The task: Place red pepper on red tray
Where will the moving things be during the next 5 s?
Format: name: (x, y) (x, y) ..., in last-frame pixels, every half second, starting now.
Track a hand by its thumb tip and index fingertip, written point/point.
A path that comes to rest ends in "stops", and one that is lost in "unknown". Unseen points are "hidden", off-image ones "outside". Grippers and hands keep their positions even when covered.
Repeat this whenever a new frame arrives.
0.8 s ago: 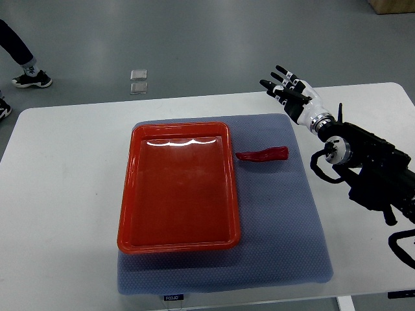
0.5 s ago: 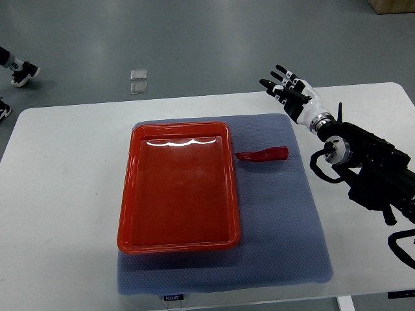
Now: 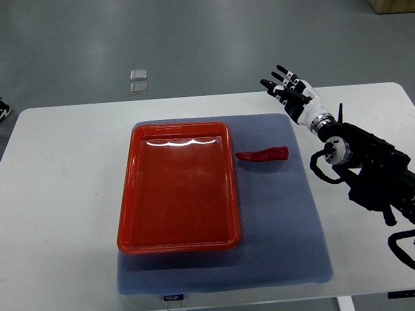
red pepper: (263, 155) (263, 155) (263, 155) (263, 155) (263, 155) (263, 155) (265, 142) (266, 130) (261, 110) (222, 132) (191, 151)
black and white robot hand: (276, 92)/(262, 82) (277, 91)/(266, 81) (257, 98)/(248, 72) (238, 106)/(230, 64) (262, 149)/(237, 117) (270, 163)/(245, 132) (268, 151)/(248, 127) (267, 139)/(252, 121) (258, 120)/(247, 108) (221, 141)/(210, 129) (191, 160)/(178, 146)

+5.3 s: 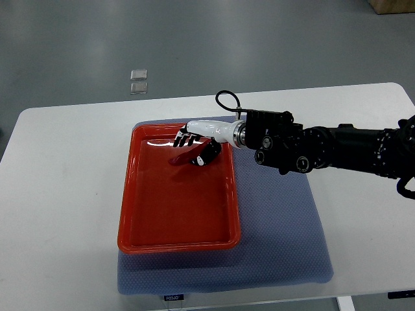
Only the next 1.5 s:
black and white robot hand: (193, 162)/(174, 145) (191, 160)/(165, 123) (199, 89)/(192, 43) (241, 47)/(260, 32)

